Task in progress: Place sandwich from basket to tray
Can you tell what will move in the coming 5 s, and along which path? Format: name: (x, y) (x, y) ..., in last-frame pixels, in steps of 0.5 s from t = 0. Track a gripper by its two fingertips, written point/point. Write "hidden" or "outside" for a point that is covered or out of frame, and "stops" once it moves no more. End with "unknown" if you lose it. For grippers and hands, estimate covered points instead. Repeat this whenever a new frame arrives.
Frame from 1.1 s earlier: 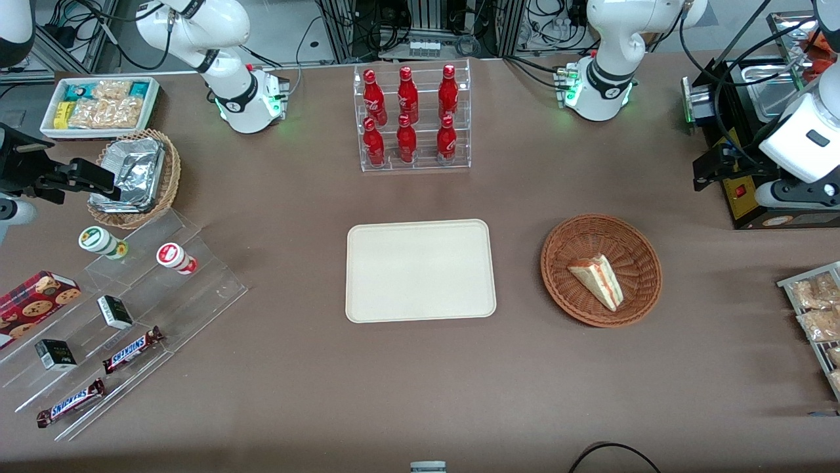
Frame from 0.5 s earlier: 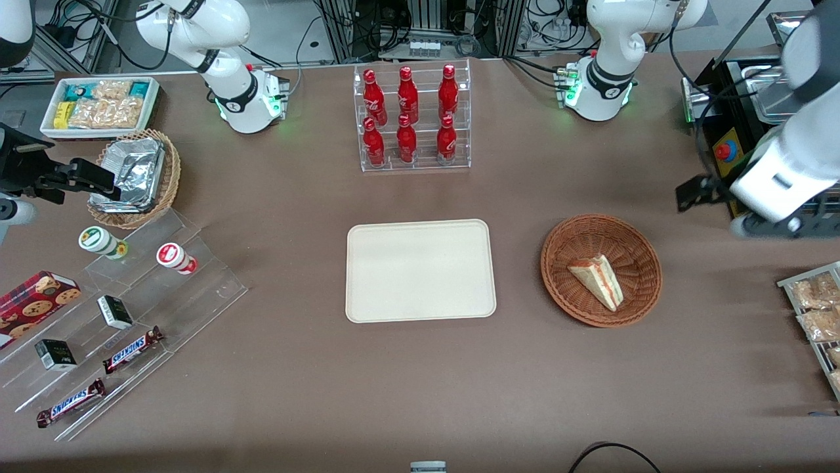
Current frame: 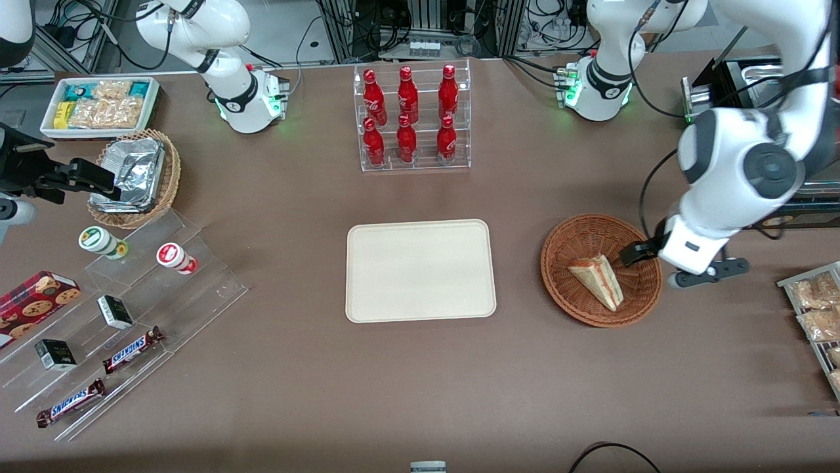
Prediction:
triangular sandwich: (597, 280) (597, 280) (597, 281) (574, 281) (516, 273) (458, 266) (436, 266) (422, 268) stops
gripper: (625, 264)/(665, 253) (592, 272)/(619, 252) (583, 280)/(606, 262) (605, 268)/(614, 261) (558, 247)/(565, 244) (454, 237)/(460, 236) (423, 249)/(429, 249) (418, 253)/(424, 253) (399, 255)/(430, 253) (440, 261)/(482, 246) (559, 267)/(602, 245)

